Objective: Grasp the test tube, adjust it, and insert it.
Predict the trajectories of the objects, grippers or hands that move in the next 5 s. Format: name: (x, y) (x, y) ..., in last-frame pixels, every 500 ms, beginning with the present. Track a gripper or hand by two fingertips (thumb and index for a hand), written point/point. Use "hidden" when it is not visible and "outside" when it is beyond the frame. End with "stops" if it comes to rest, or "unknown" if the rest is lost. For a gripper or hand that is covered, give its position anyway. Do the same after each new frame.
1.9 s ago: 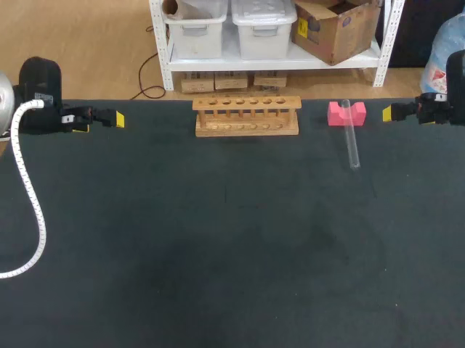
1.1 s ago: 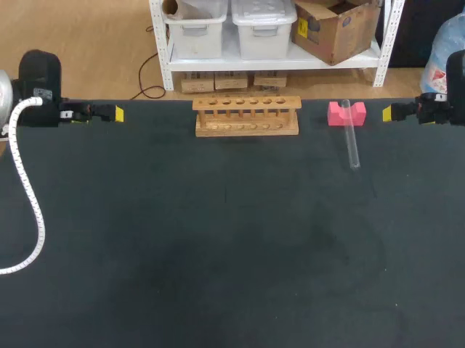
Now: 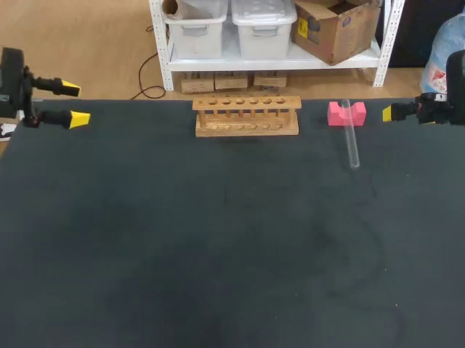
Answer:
robot's left gripper: (82, 92)/(89, 117) (108, 92)/(112, 115) (119, 87)/(123, 108) stops
robot's right gripper: (386, 117)/(420, 120) (386, 117)/(420, 120) (386, 117)/(420, 120) (386, 117)/(420, 120) (374, 101)/(410, 96) (365, 100)/(405, 93) (347, 113)/(387, 105) (341, 117)/(380, 107) (335, 129)/(375, 122) (334, 129)/(374, 123) (333, 132)/(372, 127)

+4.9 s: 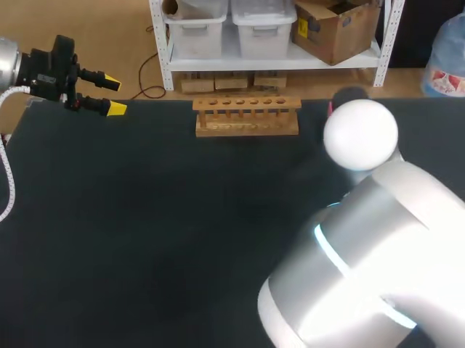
clear glass test tube: hidden (350, 134) (350, 134) (350, 134) (352, 134) (352, 132) (353, 127) (340, 121) (316, 119) (290, 118) (278, 115)
robot's right gripper: (332, 132)/(372, 127) (334, 133)/(373, 129) (340, 133)/(369, 131) (344, 136)/(362, 134) (347, 136)/(357, 135) (348, 136)/(357, 135) (351, 129)/(360, 128) (345, 121)/(354, 120) (312, 118)/(323, 117) (281, 119)/(291, 117) (273, 118)/(282, 116)

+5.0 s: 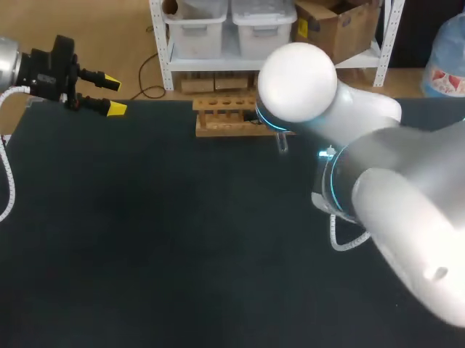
clear glass test tube: (278, 115) (271, 109) (266, 110) (264, 114) (264, 119) (265, 116) (264, 113) (262, 115) (259, 119) (257, 123) (263, 120)
robot's right gripper: (273, 118)/(282, 116) (268, 113)/(277, 111) (262, 114)/(271, 113) (261, 118)/(269, 116) (261, 122)/(270, 120) (262, 118)/(271, 117) (262, 110)/(271, 109) (257, 119)/(266, 117) (253, 121)/(262, 120) stops

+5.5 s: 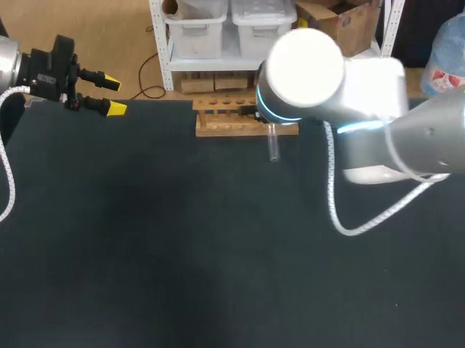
clear glass test tube: (270, 115) (283, 108) (289, 109) (289, 110) (289, 112) (289, 113) (288, 115) (288, 116) (288, 115) (288, 115) (278, 116)
human hand: outside outside outside outside outside outside outside (247, 57)/(261, 56) (173, 9)/(185, 4) outside outside
robot's right gripper: (268, 116)/(277, 116) (280, 110)/(289, 109) (285, 109)/(294, 108) (285, 110)/(294, 109) (285, 110)/(294, 110) (285, 110)/(294, 110) (285, 110)/(294, 110) (285, 110)/(294, 110) (285, 110)/(294, 110) (285, 110)/(294, 110) (278, 109)/(287, 109)

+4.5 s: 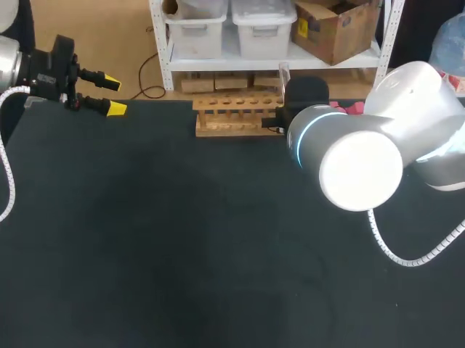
clear glass test tube: (288, 115) (278, 116) (260, 120) (254, 123) (253, 125) (254, 125) (255, 124) (256, 123) stops
robot's right gripper: (285, 110)/(294, 110) (278, 109)/(287, 109) (256, 114)/(265, 114) (252, 118)/(262, 118) (251, 121)/(260, 121) (250, 123)/(259, 123) (252, 124)/(261, 124) (250, 121)/(259, 121) (253, 121)/(262, 122) (255, 124)/(264, 124) (255, 126)/(263, 127)

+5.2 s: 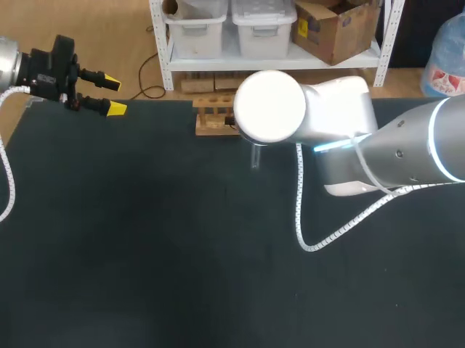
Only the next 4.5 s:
clear glass test tube: (259, 125) (257, 128) (262, 111) (267, 95) (272, 78) (275, 63) (275, 57) (271, 61) stops
robot's right gripper: (255, 126)/(263, 127) (253, 130)/(262, 130) (252, 123)/(261, 124) (258, 99)/(267, 101) (264, 78)/(274, 80) (265, 57)/(275, 57) (271, 53)/(281, 54) (267, 53)/(277, 54) (268, 54)/(277, 54) (270, 59)/(279, 59)

